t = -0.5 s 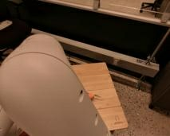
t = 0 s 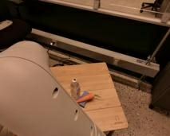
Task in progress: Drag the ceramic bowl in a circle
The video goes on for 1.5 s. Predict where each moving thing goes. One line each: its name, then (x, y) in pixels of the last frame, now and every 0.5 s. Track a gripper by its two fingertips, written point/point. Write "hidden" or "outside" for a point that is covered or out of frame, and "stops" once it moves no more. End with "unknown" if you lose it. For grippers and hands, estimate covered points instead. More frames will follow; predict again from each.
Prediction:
reddish-brown ceramic bowl: hidden (4, 133) (5, 125) (8, 116)
robot gripper: outside outside (4, 124)/(0, 127) (6, 113)/(1, 116)

